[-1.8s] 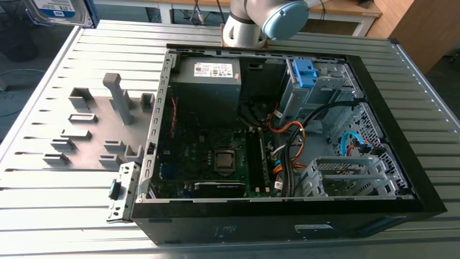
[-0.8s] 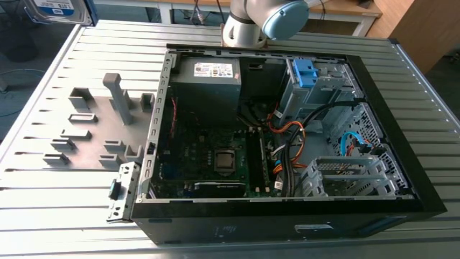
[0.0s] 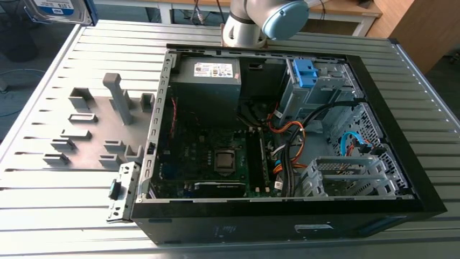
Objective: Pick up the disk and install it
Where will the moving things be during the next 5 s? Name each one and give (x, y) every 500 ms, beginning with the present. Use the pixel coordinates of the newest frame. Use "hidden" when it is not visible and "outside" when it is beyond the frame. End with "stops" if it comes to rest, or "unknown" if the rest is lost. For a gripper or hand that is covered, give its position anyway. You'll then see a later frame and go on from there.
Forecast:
hard disk in blue caddy: (60, 11) (61, 11) (63, 11) (65, 11) (67, 11) (70, 11) (72, 12) (75, 12) (77, 12) (80, 12) (83, 12)

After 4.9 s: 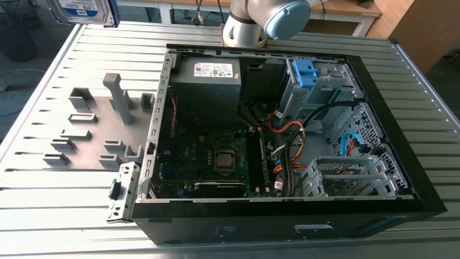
hard disk in blue caddy: (83, 12) (85, 12) (88, 12) (90, 12) (93, 12) (94, 12) (96, 12) (98, 12) (99, 12) (101, 12) (103, 12)

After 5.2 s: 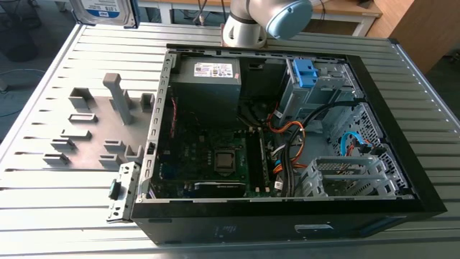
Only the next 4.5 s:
hard disk in blue caddy: (104, 12) (105, 13) (107, 13) (109, 13) (110, 13) (112, 13) (115, 13) (117, 13) (119, 13) (121, 13)

